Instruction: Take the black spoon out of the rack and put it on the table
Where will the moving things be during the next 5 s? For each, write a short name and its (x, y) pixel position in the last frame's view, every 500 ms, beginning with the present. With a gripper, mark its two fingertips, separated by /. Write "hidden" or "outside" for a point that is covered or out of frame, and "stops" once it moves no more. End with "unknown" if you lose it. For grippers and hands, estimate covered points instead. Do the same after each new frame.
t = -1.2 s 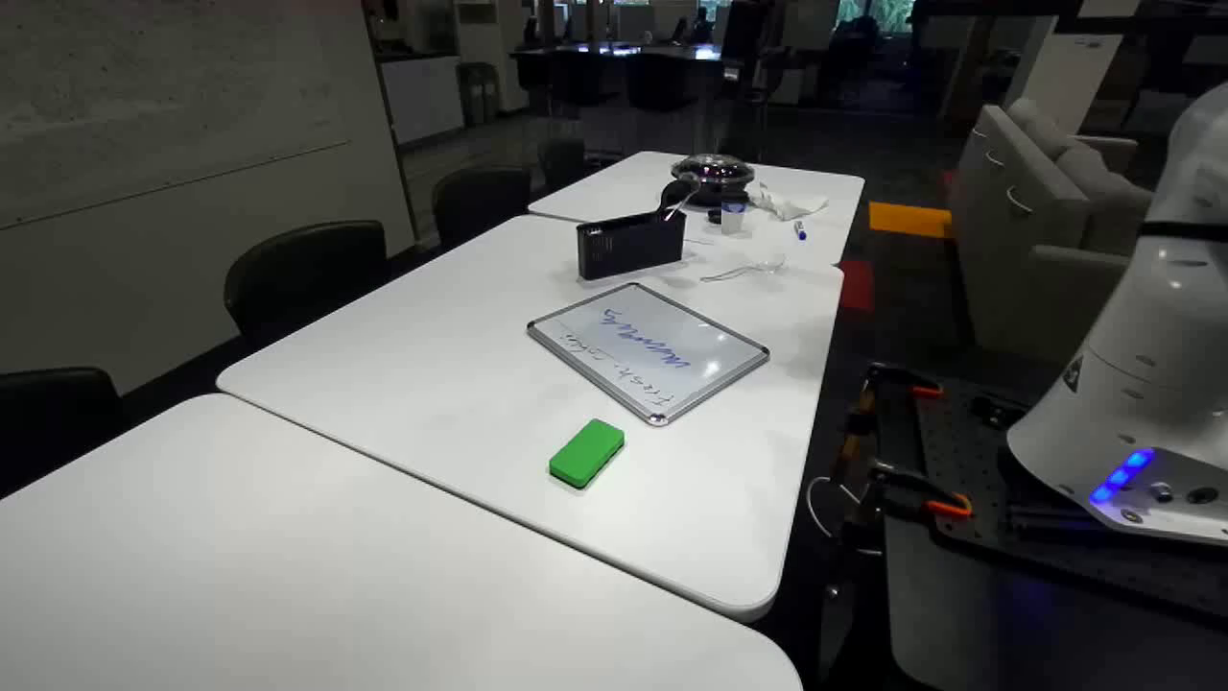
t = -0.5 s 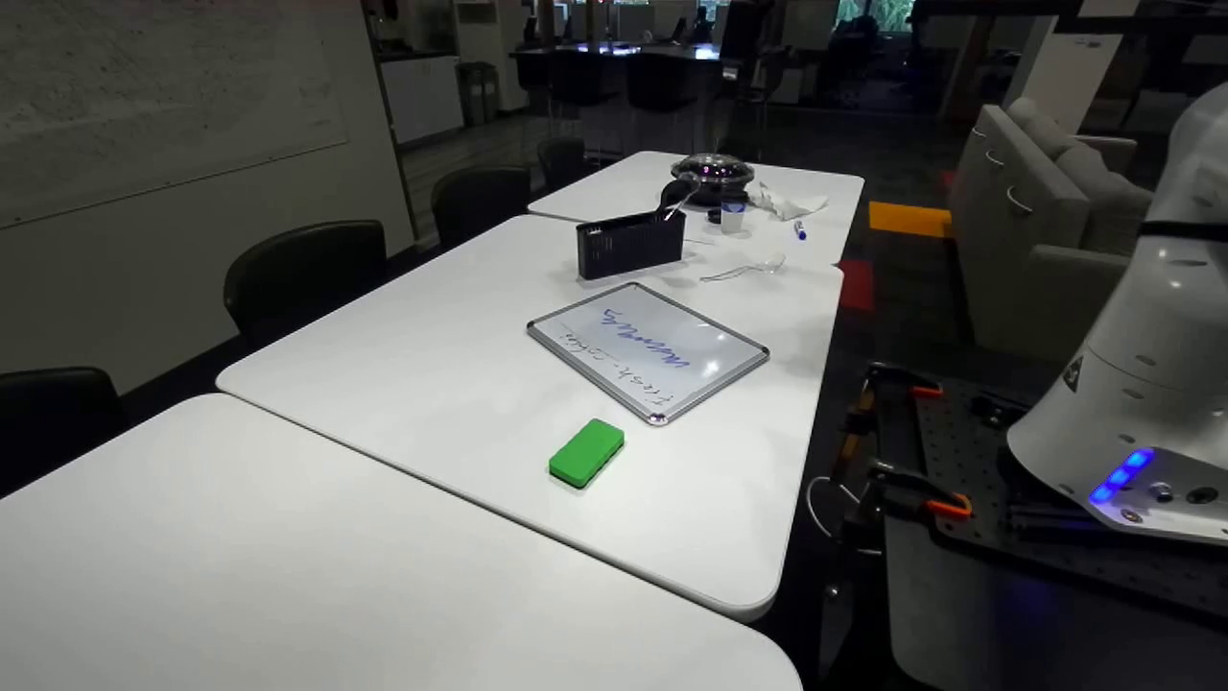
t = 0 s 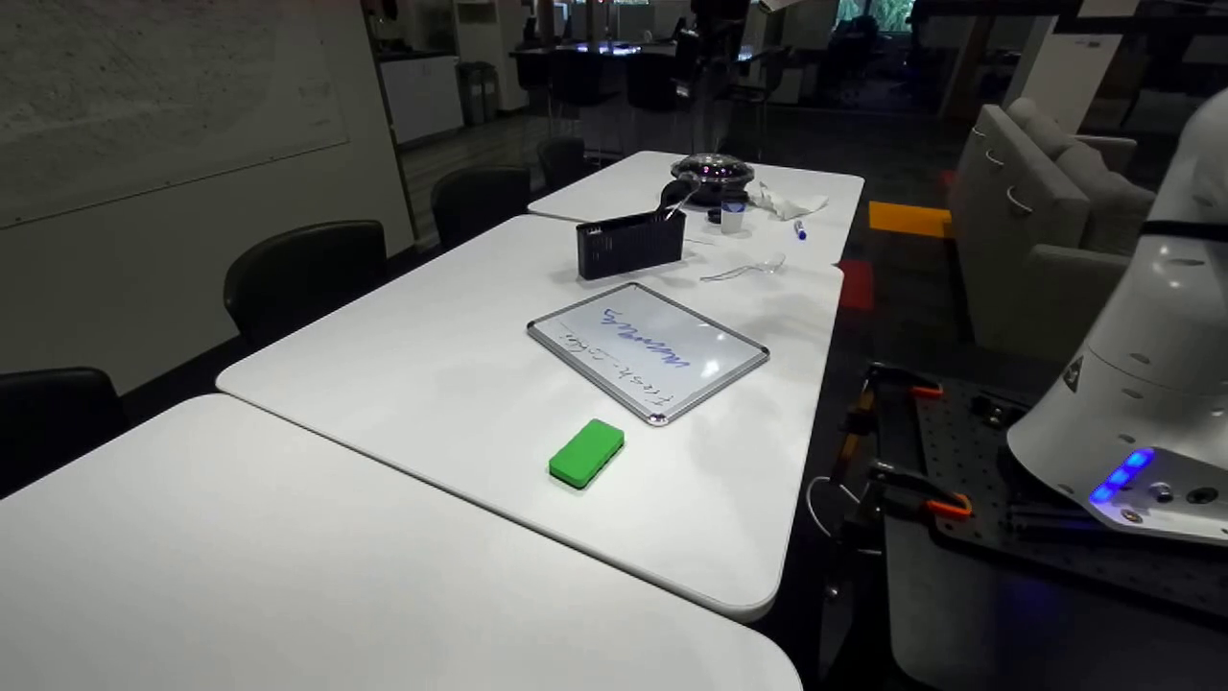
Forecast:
black spoon: (650, 219) (650, 219) (650, 219) (650, 219) (650, 219) (650, 219) (650, 219) (650, 219) (649, 219) (642, 208) (646, 171)
gripper: (711, 93)/(684, 109) (693, 119)/(653, 135) (706, 141)/(662, 153) (718, 139)/(680, 158) (719, 123)/(691, 145) (707, 132)/(686, 158) (691, 167)/(682, 191) (673, 166)/(672, 192) (671, 182)/(670, 195) (667, 179)/(667, 182) (669, 141)/(668, 144)

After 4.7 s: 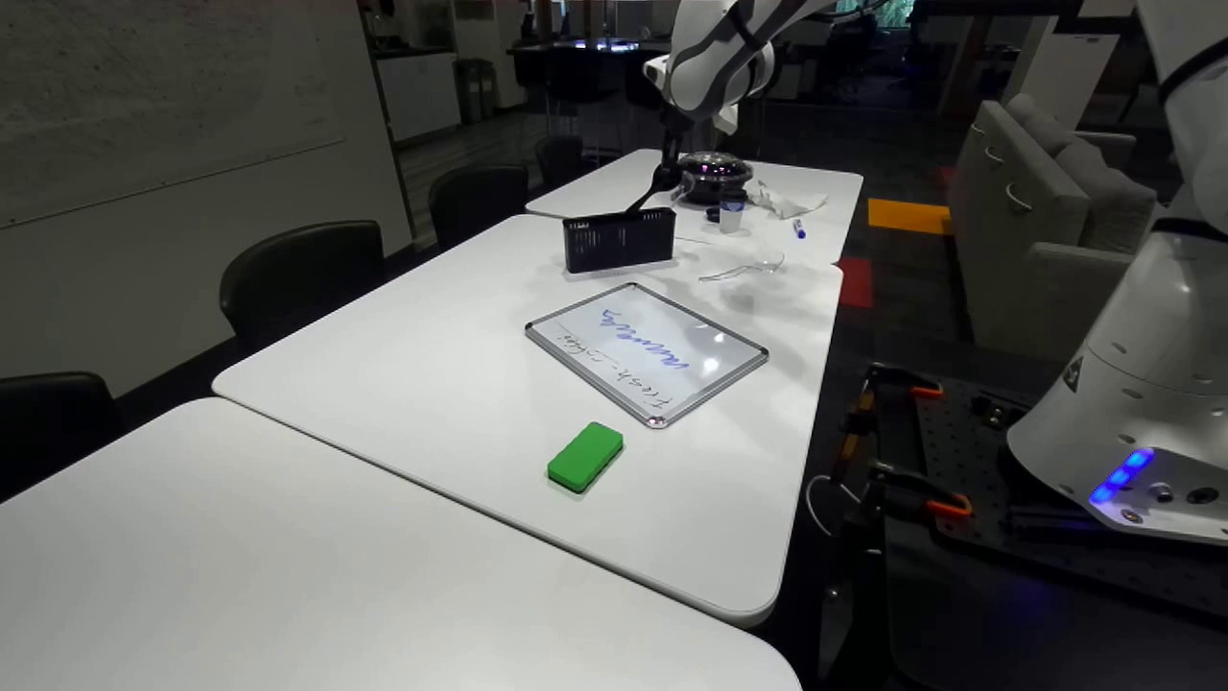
black spoon: (639, 202) (650, 158) (674, 141) (695, 167) (710, 209) (708, 226) (704, 239) (699, 252) (698, 267) (698, 281) (698, 282)
gripper: (665, 170)/(664, 173) (674, 125)/(673, 128) (701, 106)/(700, 109) (727, 135)/(726, 137) (740, 187)/(740, 189) (740, 195)/(740, 197) (740, 208)/(739, 209) (736, 235)/(735, 237) (741, 265)/(739, 266) (739, 267)/(734, 274) (738, 211)/(733, 224)

